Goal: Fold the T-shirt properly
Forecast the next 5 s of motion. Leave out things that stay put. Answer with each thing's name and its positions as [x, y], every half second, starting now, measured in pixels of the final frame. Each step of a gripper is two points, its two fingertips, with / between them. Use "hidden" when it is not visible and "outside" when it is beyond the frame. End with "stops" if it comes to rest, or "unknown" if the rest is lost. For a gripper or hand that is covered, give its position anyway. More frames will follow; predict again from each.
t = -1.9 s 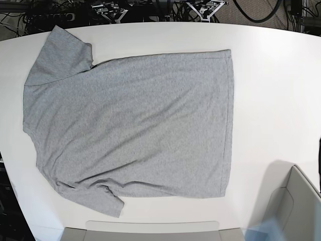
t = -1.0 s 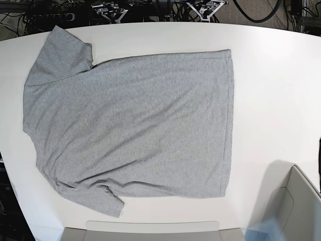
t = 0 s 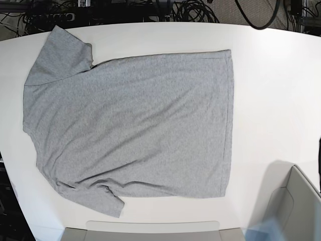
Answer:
grey T-shirt: [129, 124] [129, 124] [129, 124] [129, 124] [129, 124] [129, 124] [129, 124] [129, 124] [129, 123] [131, 119] [131, 113]
robot's left gripper: outside outside [228, 20]/[226, 19] [227, 30]/[225, 29] [226, 33]/[224, 33] [227, 34]/[224, 34] [225, 36]/[222, 36] [228, 47]/[221, 49] [224, 51]/[218, 53] [213, 52]/[213, 52] [228, 39]/[228, 40]
robot's right gripper: [97, 5]/[97, 5] [91, 2]/[91, 2] [72, 29]/[71, 29] [54, 49]/[45, 47] [47, 48]/[38, 45] [45, 54]/[36, 50] [60, 56]/[50, 51] [60, 56]/[50, 52] [60, 56]/[50, 52] [53, 55]/[52, 55] [42, 48]/[42, 48]

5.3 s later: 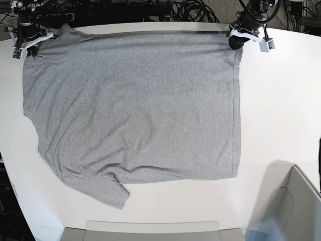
grey T-shirt: [131, 108] [131, 117] [133, 126] [135, 133] [135, 134] [136, 137] [136, 139] [137, 140] [137, 140] [137, 140] [139, 137]
robot's left gripper: [227, 40]/[226, 41] [225, 59]/[224, 59] [224, 81]/[223, 81] [235, 100]/[234, 101] [236, 113]/[235, 114] [238, 117]/[238, 118] [240, 122]/[240, 123] [242, 122]/[239, 126] [238, 102]/[233, 105] [214, 100]/[208, 102] [231, 92]/[227, 94]
robot's right gripper: [32, 52]/[31, 51] [26, 71]/[25, 71] [30, 88]/[29, 88] [50, 114]/[49, 114] [60, 122]/[59, 122] [56, 135]/[55, 135] [53, 141]/[52, 141] [57, 143]/[50, 143] [54, 122]/[42, 122] [57, 114]/[52, 114] [43, 108]/[39, 108]

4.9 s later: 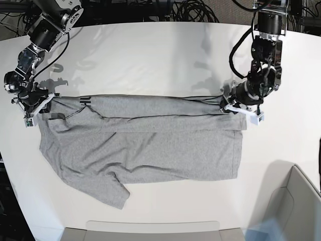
grey T-shirt: [137, 140] [143, 124] [149, 107] [150, 104] [150, 103] [145, 98] [140, 93] stops
robot's left gripper: [226, 94]/[222, 96] [230, 73]/[226, 74] [238, 46]/[233, 47] [253, 66]/[248, 67] [232, 93]/[227, 94] [234, 93]/[229, 94] [234, 92]/[229, 94] [233, 92]/[228, 93] [230, 91]/[225, 92] [228, 91]/[223, 93] [249, 136]/[240, 138]
robot's right gripper: [46, 109]/[43, 110] [42, 94]/[38, 94] [44, 75]/[40, 75] [27, 97]/[23, 97] [68, 135]/[64, 136] [71, 104]/[67, 105] [54, 117]/[46, 119] [85, 156]/[72, 161] [94, 151]/[82, 154] [112, 146]/[101, 150] [112, 145]/[101, 149]

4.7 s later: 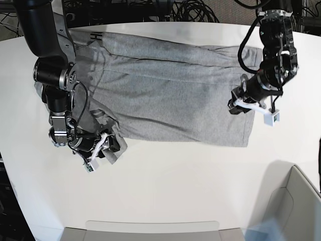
grey T-shirt: [139, 92] [139, 92] [139, 92] [140, 92] [140, 92] [146, 93] [152, 94] [149, 98] [148, 87] [147, 81] [148, 76]
robot's left gripper: [230, 101]/[225, 103] [257, 140]/[247, 139] [251, 131]/[243, 128] [231, 138]/[223, 134] [240, 135]/[240, 134] [252, 133]/[252, 133] [258, 131]/[257, 131] [256, 128]/[256, 128] [251, 114]/[250, 114] [257, 103]/[256, 102] [255, 85]/[255, 84]
robot's right gripper: [115, 145]/[104, 150] [112, 145]/[100, 149] [112, 145]/[100, 149] [112, 145]/[101, 149] [106, 147]/[105, 147] [107, 159]/[107, 159] [104, 162]/[103, 162] [89, 174]/[88, 174] [76, 146]/[75, 147] [70, 121]/[69, 121] [71, 99]/[70, 100]

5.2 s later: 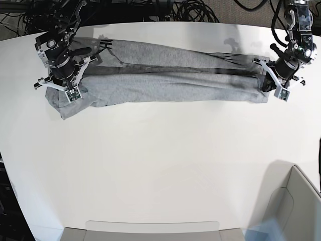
grey T-shirt: [148, 75] [148, 72] [148, 72] [148, 72] [154, 75] [160, 78] [170, 81] [184, 80] [173, 79] [166, 79] [164, 78]
robot's left gripper: [260, 82]/[259, 82] [260, 73]/[259, 73] [268, 78]/[258, 73] [274, 81]/[258, 73] [264, 68]/[249, 62] [245, 64]/[244, 63] [281, 72]/[280, 72] [302, 90]/[300, 90] [261, 80]/[259, 79] [207, 76]/[205, 74] [192, 74]/[189, 72]
robot's right gripper: [70, 91]/[69, 91] [72, 68]/[71, 68] [77, 66]/[65, 71] [77, 68]/[64, 72] [77, 70]/[64, 75] [76, 72]/[64, 77] [80, 86]/[67, 90] [81, 90]/[68, 93] [81, 90]/[68, 93] [84, 87]/[71, 91] [84, 87]/[71, 91]

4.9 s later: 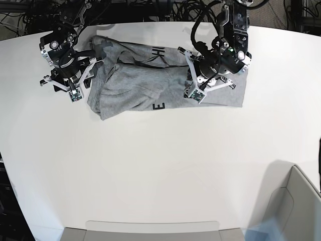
grey T-shirt: [164, 78] [164, 78] [164, 78] [164, 78] [164, 78] [164, 78] [146, 83] [105, 101] [130, 105] [142, 103] [145, 99]
robot's left gripper: [191, 73]/[190, 71] [183, 83]/[178, 80] [205, 84]/[205, 84] [208, 80]/[208, 80] [208, 76]/[208, 76] [207, 74]/[207, 74] [208, 70]/[208, 69] [208, 68]/[208, 68] [215, 67]/[214, 67] [215, 67]/[214, 67] [213, 70]/[213, 70]
robot's right gripper: [84, 87]/[70, 91] [84, 87]/[70, 91] [83, 99]/[70, 103] [83, 86]/[72, 87] [93, 79]/[84, 79] [129, 76]/[121, 77] [103, 87]/[102, 87] [54, 110]/[52, 111] [122, 115]/[119, 116] [163, 96]/[147, 106] [136, 119]/[126, 123]

